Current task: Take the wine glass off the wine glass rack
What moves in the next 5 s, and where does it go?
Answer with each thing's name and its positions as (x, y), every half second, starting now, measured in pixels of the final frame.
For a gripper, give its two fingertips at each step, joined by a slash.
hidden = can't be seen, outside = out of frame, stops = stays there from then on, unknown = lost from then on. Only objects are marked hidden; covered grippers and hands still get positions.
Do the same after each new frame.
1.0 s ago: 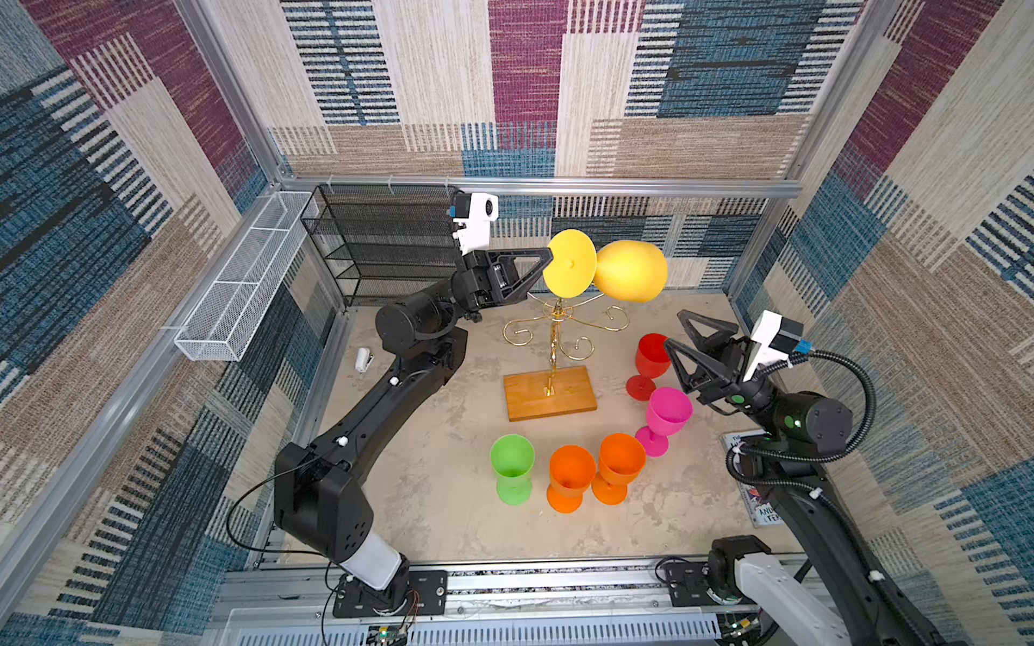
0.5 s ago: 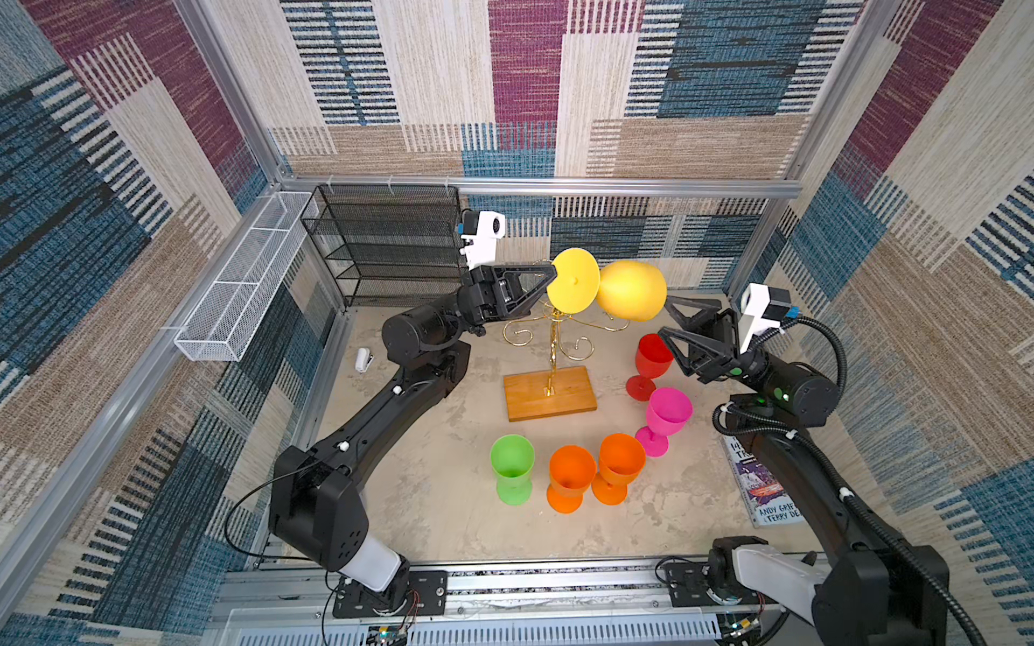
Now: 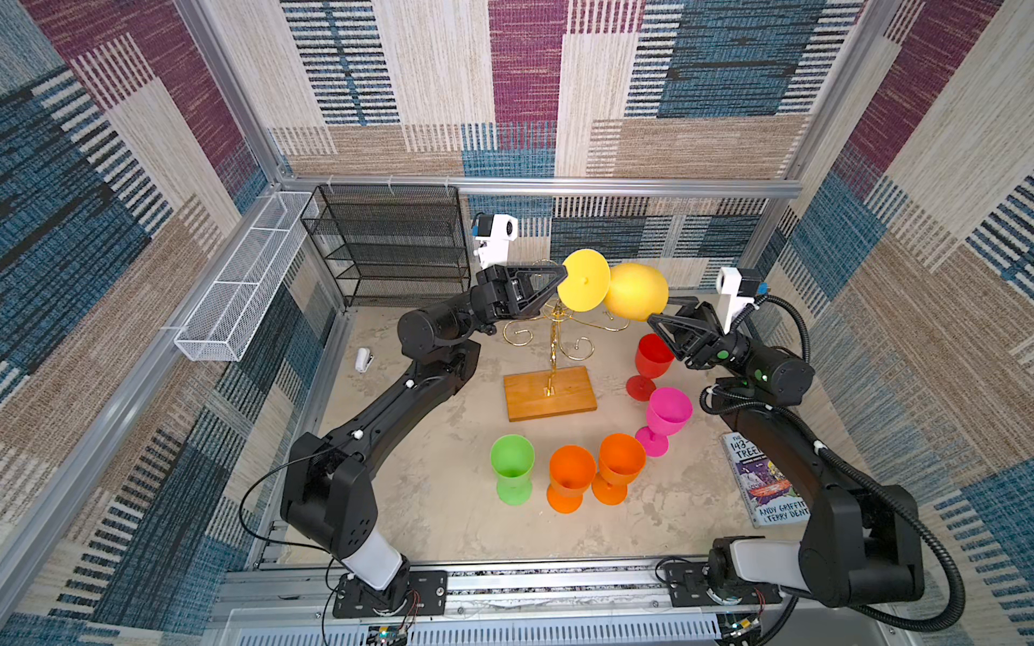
yellow wine glass: (617, 287) (625, 283) (634, 286) (649, 289) (683, 262) (717, 234) (716, 290) (704, 339) stops
robot's left gripper: (567, 273)/(566, 272) (575, 263)/(574, 263) (576, 257)/(575, 256) (582, 257)/(576, 253) (585, 274)/(574, 269) (580, 298)/(570, 298) (569, 320)/(557, 324) (568, 327)/(556, 332) (570, 329)/(559, 334) stops
robot's right gripper: (651, 317)/(648, 300) (653, 321)/(650, 308) (656, 322)/(654, 314) (667, 326)/(667, 324) (703, 239)/(705, 238) (716, 241)/(718, 242) (709, 295)/(711, 296) (691, 335)/(693, 335) (687, 347)/(689, 347) (685, 341)/(687, 341) (690, 338)/(691, 338)

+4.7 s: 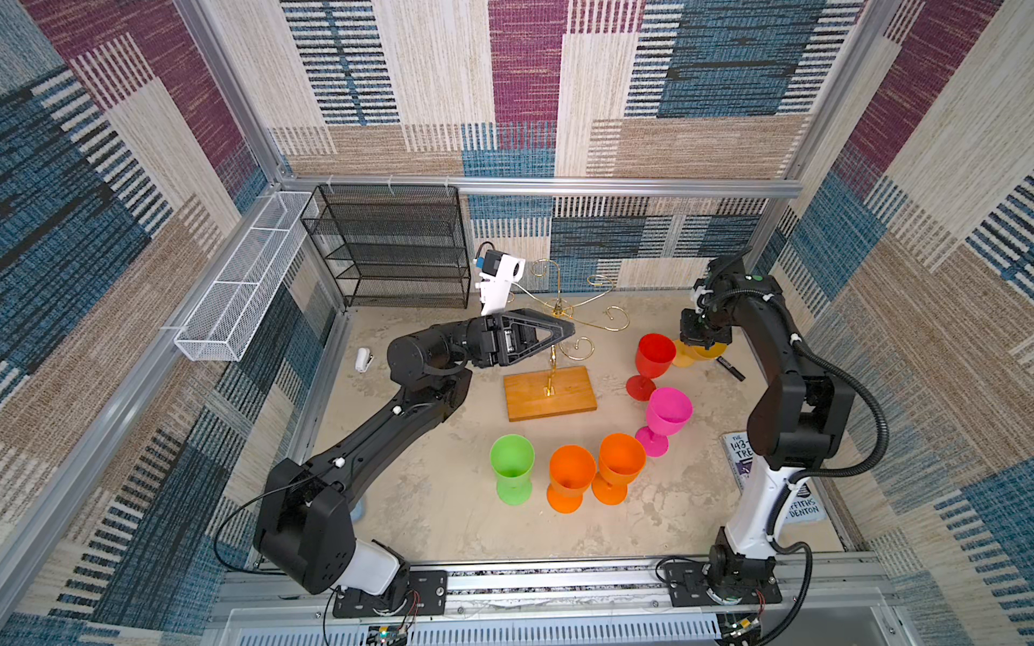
robot's left gripper: (573, 329)/(562, 333) (579, 331)/(569, 334) (581, 333)/(571, 336) (584, 333)/(574, 337) (585, 335)/(575, 338) (587, 338)/(577, 341) (579, 333)/(569, 336) (526, 288)/(525, 292) (435, 339)/(457, 340) (406, 389)/(428, 389) (385, 397)/(405, 394)
robot's right gripper: (686, 341)/(688, 341) (688, 341)/(689, 342) (687, 346)/(689, 346) (685, 341)/(694, 343) (684, 333)/(694, 335) (684, 322)/(697, 323) (701, 300)/(716, 301) (706, 341)/(728, 339) (708, 362)/(728, 365) (711, 374)/(730, 379) (705, 375)/(724, 380)

